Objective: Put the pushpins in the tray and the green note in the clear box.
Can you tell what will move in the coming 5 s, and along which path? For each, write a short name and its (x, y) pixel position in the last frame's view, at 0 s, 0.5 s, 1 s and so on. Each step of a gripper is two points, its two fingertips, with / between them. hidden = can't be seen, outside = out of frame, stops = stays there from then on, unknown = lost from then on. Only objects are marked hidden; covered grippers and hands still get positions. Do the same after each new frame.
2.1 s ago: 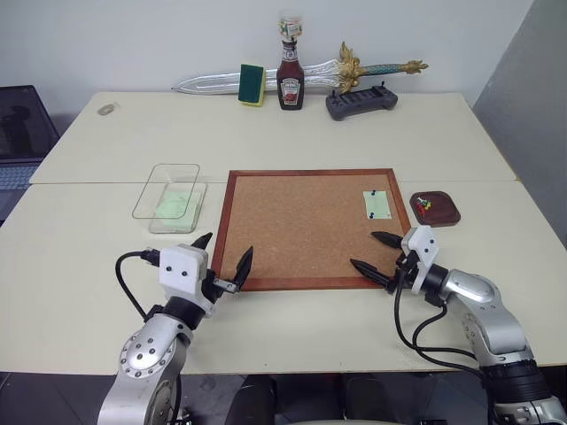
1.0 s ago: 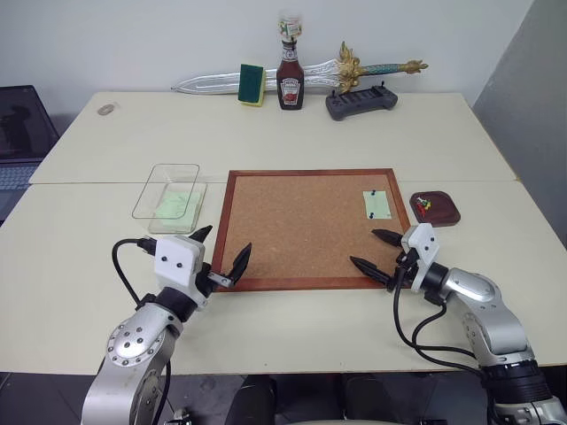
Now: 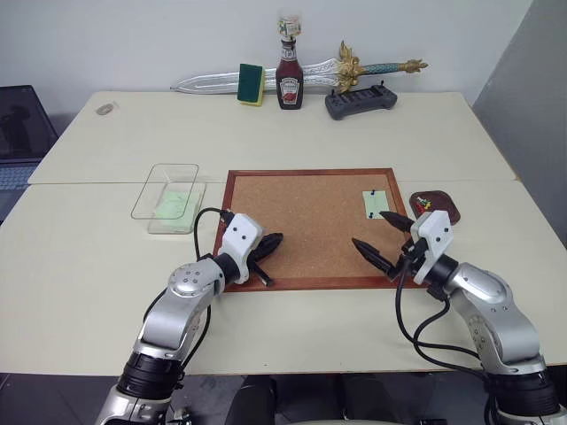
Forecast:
blue pushpin: (373, 192) (373, 192) (373, 192) (373, 192) (373, 192) (373, 192) (372, 191) (373, 181) (383, 177) (403, 188) (424, 200)
left gripper: (281, 234)/(283, 236) (290, 219)/(292, 221) (297, 227)/(298, 230) (298, 230)/(299, 233) (298, 231)/(300, 234) stops
right gripper: (352, 238)/(379, 212) (350, 218)/(379, 196) (344, 195)/(377, 181) (346, 190)/(378, 180) (355, 193)/(378, 184) (364, 191)/(375, 187) (368, 190)/(372, 187) (371, 180)/(373, 178) (381, 176)/(384, 173) (402, 188)/(405, 185) (422, 200)/(426, 197)

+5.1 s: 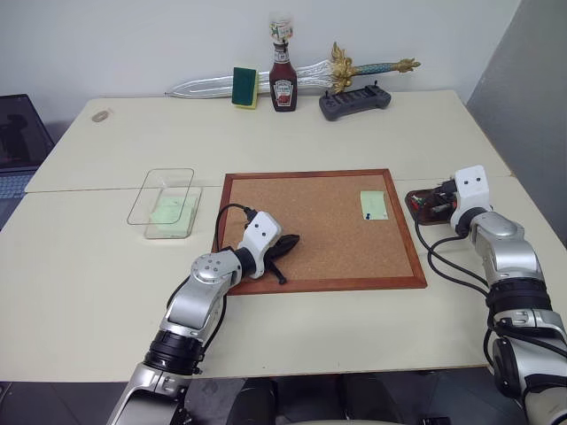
white pushpin: (385, 214) (385, 214) (385, 214) (385, 214) (385, 214) (385, 214) (391, 209) (403, 200) (419, 202) (433, 205) (435, 206)
right gripper: (426, 203)/(431, 199) (409, 213)/(421, 202) (391, 222)/(404, 211) (378, 227)/(390, 216) (380, 222)/(388, 214) (382, 216)/(386, 212) (390, 209)/(392, 206) (401, 200)/(404, 197) (417, 202)/(419, 199) (428, 207)/(435, 200) (414, 212)/(427, 201)

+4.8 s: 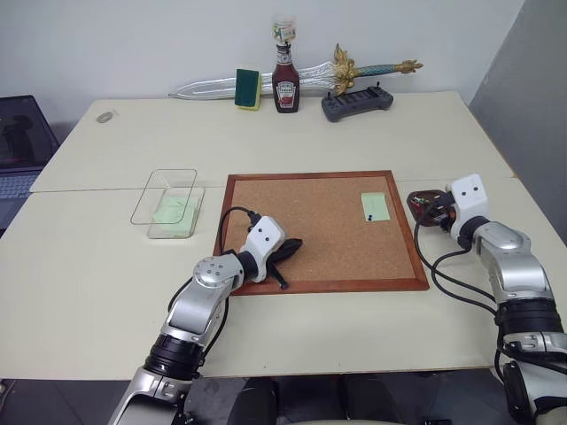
green paper note: (376, 205) (376, 205) (376, 205) (376, 205) (376, 205) (376, 205) (375, 205) (374, 205) (375, 184) (370, 182) (361, 179)
blue pushpin: (370, 216) (370, 216) (370, 216) (370, 216) (370, 216) (370, 216) (370, 216) (368, 216) (368, 196) (364, 193) (355, 192)
left gripper: (301, 239)/(303, 242) (301, 239)/(303, 242) (301, 240)/(303, 242) (301, 240)/(303, 243) (301, 240)/(303, 243) (301, 240)/(303, 243) (301, 240)/(303, 243) (300, 240)/(302, 243) (300, 238)/(301, 241) (281, 208)/(291, 212) (307, 186)/(313, 188)
right gripper: (424, 210)/(438, 198) (397, 215)/(410, 204) (370, 220)/(382, 210) (358, 224)/(370, 213) (361, 222)/(373, 212) (363, 221)/(376, 211) (365, 218)/(373, 213) (365, 216)/(368, 213) (366, 196)/(368, 193) (362, 193)/(364, 189) (353, 193)/(356, 189)

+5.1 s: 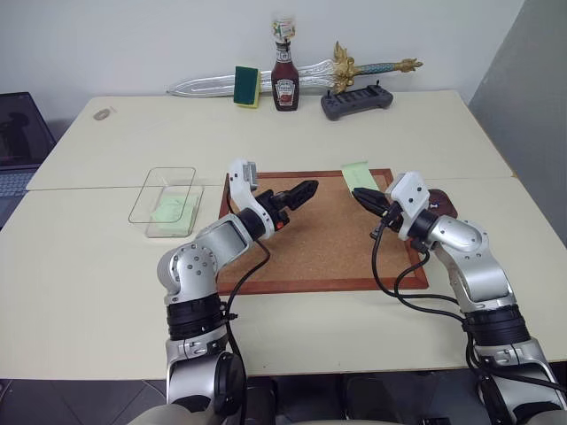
green paper note: (360, 179) (347, 180) (343, 179) (339, 185) (331, 191) (326, 201) (328, 207) (330, 208) (329, 208) (329, 207) (317, 205)
blue pushpin: (353, 192) (341, 196) (338, 197) (334, 199) (335, 190) (384, 179) (421, 190) (428, 201) stops
left gripper: (313, 182)/(318, 183) (331, 169)/(337, 171) (335, 173)/(340, 174) (336, 177)/(338, 179) (330, 181)/(332, 184) (327, 190)/(329, 192) (331, 196)/(333, 199) (333, 197)/(335, 200) (333, 196)/(334, 199) (332, 196)/(334, 198) (320, 193)/(322, 196)
right gripper: (352, 193)/(354, 189) (338, 197)/(341, 194) (336, 198)/(338, 193) (332, 200)/(334, 196) (334, 191)/(336, 187) (382, 179)/(386, 175) (419, 189)/(422, 186) (425, 201)/(429, 197) (423, 205)/(433, 197) (422, 202)/(435, 190) (404, 201)/(416, 186)

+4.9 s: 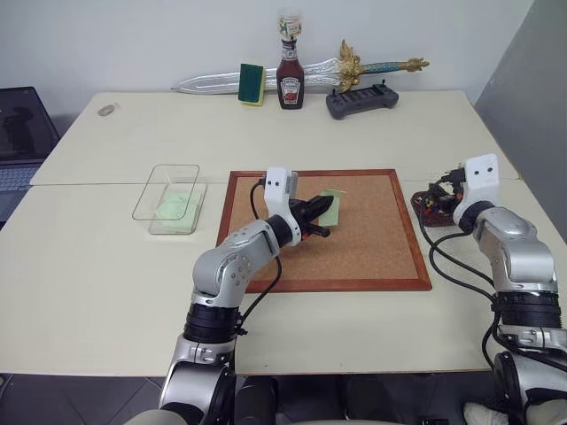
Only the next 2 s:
green paper note: (329, 207) (270, 194) (149, 187) (161, 193) (170, 200)
left gripper: (332, 196)/(334, 198) (271, 182)/(273, 184) (144, 180)/(148, 182) (145, 182)/(156, 182) (140, 184)/(163, 182)
right gripper: (423, 197)/(436, 183) (329, 220)/(337, 199) (286, 199)/(291, 180) (280, 205)/(285, 185) (278, 209)/(283, 188)

